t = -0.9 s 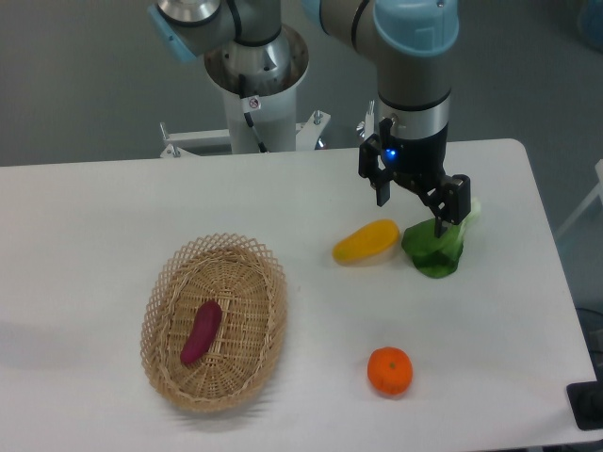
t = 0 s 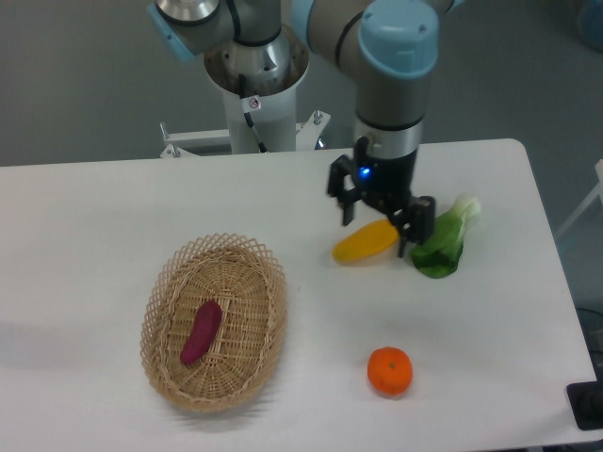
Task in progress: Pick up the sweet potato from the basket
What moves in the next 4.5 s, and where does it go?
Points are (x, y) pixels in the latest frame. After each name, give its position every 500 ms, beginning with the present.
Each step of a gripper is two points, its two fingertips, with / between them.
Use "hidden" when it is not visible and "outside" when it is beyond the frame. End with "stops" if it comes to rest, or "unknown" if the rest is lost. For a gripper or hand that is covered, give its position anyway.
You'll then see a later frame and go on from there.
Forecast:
purple sweet potato: (201, 332) (201, 332) (201, 332) (201, 332) (201, 332) (203, 335) (212, 342) (288, 319) (368, 271) (398, 248)
gripper: (404, 253)/(353, 224) (307, 272)/(248, 258) (243, 299)/(191, 282) (233, 319)/(186, 301) (231, 323)/(185, 307) (219, 323)/(209, 319) (222, 327)/(212, 323) (300, 309)/(290, 306) (402, 252)/(391, 249) (419, 234)/(409, 230)

